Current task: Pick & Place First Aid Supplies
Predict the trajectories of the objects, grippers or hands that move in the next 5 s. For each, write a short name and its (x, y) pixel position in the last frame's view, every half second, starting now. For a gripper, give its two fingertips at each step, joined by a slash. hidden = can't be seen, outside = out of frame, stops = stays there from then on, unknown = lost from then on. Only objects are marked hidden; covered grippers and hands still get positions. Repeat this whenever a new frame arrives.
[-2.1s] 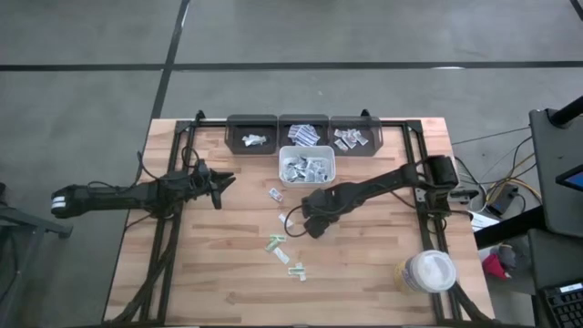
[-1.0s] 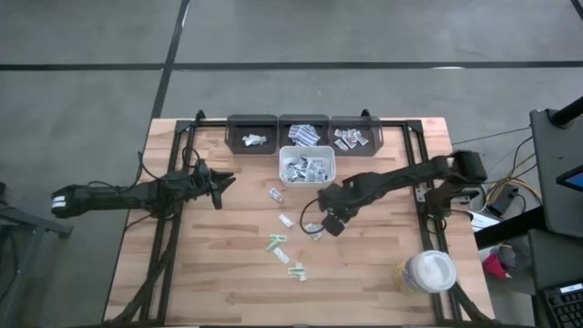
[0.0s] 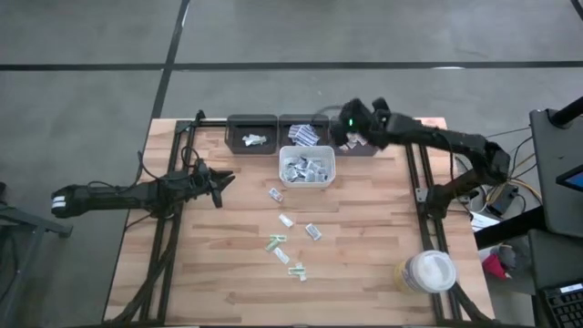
robot's right gripper: (350, 116)/(350, 116) (356, 116)/(356, 116) (350, 131)/(351, 131) (350, 131)/(350, 131) (353, 133)/(355, 129) (341, 153)/(343, 151) (328, 210)/(329, 206) (311, 237)/(315, 229) (309, 237)/(314, 230) (311, 231)/(315, 225) (314, 233)/(318, 227)

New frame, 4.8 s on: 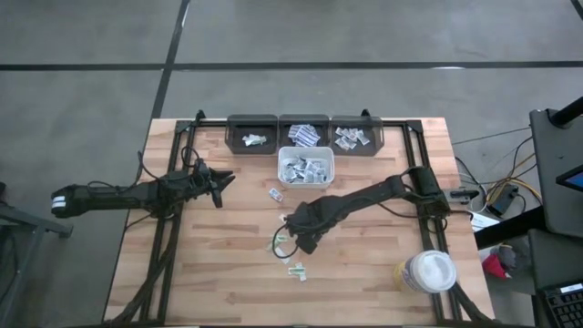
robot's right gripper: (313, 231)/(318, 225) (318, 231)/(321, 227) (330, 228)/(330, 228) (321, 165)/(321, 165) (361, 109)/(361, 109) (372, 109)/(372, 109) (361, 120)/(361, 120) (358, 127)/(358, 127) (357, 131)/(358, 128) (333, 126)/(334, 125) (343, 135)/(344, 133)

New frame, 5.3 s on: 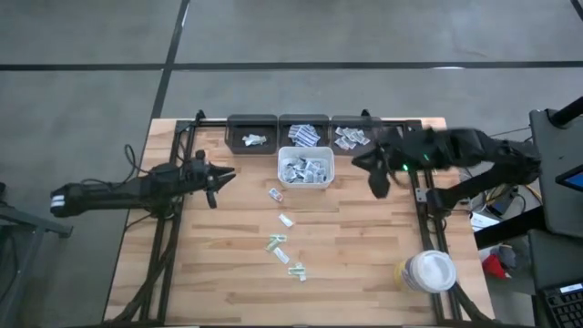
robot's left gripper: (235, 170)/(237, 175) (239, 170)/(241, 175) (248, 172)/(251, 177) (264, 179)/(265, 185) (274, 184)/(274, 190) (277, 192)/(279, 197) (277, 192)/(277, 197) (279, 194)/(278, 199) (277, 200)/(276, 204) (275, 187)/(275, 190) (275, 191)/(275, 194)
robot's right gripper: (353, 160)/(354, 159) (373, 181)/(373, 180) (375, 192)/(375, 190) (372, 195)/(372, 194) (378, 192)/(378, 191) stops

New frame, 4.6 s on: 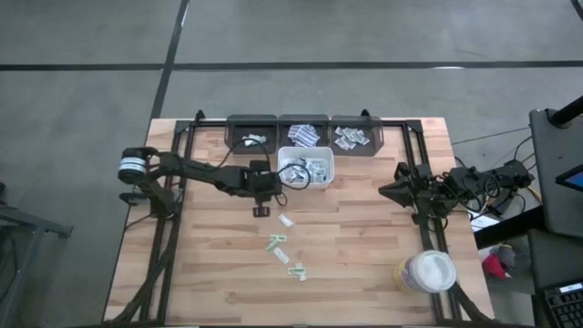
small white and blue packet: (275, 194) hidden hidden (275, 194) hidden (275, 194) hidden hidden (308, 192) (332, 183) (335, 180)
robot's left gripper: (274, 187)/(274, 190) (277, 191)/(277, 194) (278, 189)/(278, 192) (275, 192)/(276, 195) (276, 190)/(276, 200) (275, 188)/(275, 197) (272, 200)/(272, 203) (270, 216)/(270, 216) (303, 189)/(303, 189) (327, 185)/(327, 185) (329, 182)/(329, 182)
robot's right gripper: (380, 191)/(379, 190) (380, 191)/(380, 190) (380, 191)/(380, 190) (380, 191)/(380, 190) (380, 191)/(380, 190) (380, 191)/(380, 190) (380, 191)/(380, 190) (380, 191)/(380, 189) (363, 194)/(363, 193) (354, 177)/(354, 169) (344, 179)/(345, 166)

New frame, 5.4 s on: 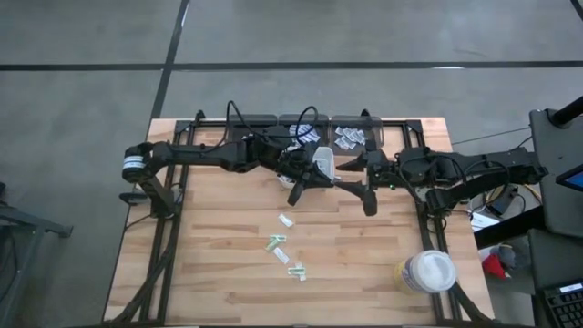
small white and blue packet: (336, 180) (336, 179) (336, 179) (340, 149) hidden hidden hidden hidden hidden (339, 143) (339, 143)
robot's left gripper: (330, 181)/(330, 181) (330, 180)/(330, 180) (330, 179)/(330, 179) (306, 147)/(307, 156) (273, 145)/(275, 153) (264, 141)/(266, 148) (247, 142)/(250, 148) (247, 149)/(249, 155) (247, 150)/(249, 156) (253, 165)/(254, 171) (258, 179)/(260, 187)
robot's right gripper: (337, 182)/(338, 168) (335, 180)/(336, 171) (336, 179)/(336, 178) (341, 151)/(341, 151) (353, 131)/(353, 131) (352, 136)/(352, 136) (352, 138)/(352, 138) (349, 138)/(352, 133) (343, 138)/(346, 134) (353, 147)/(355, 144) (373, 156)/(374, 152)

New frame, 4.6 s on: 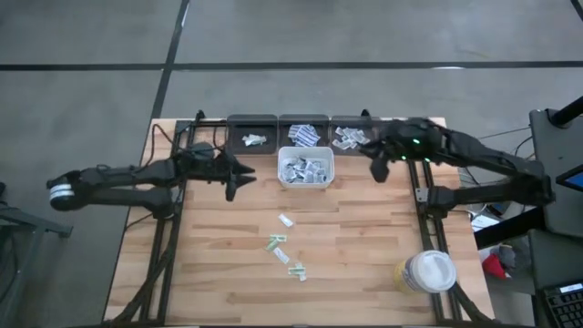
robot's left gripper: (254, 168)/(255, 175) (263, 183)/(264, 192) (285, 200)/(285, 209) (288, 211)/(288, 220) (289, 213)/(287, 222) (290, 212)/(288, 220) (289, 217)/(288, 220) (286, 222)/(286, 222) (277, 212)/(277, 212) (257, 143)/(257, 143) (253, 126)/(253, 126)
robot's right gripper: (358, 150)/(360, 147) (374, 156)/(376, 152) (381, 165)/(381, 162) (379, 170)/(379, 166) (394, 166)/(394, 164) (390, 168)/(390, 165) stops

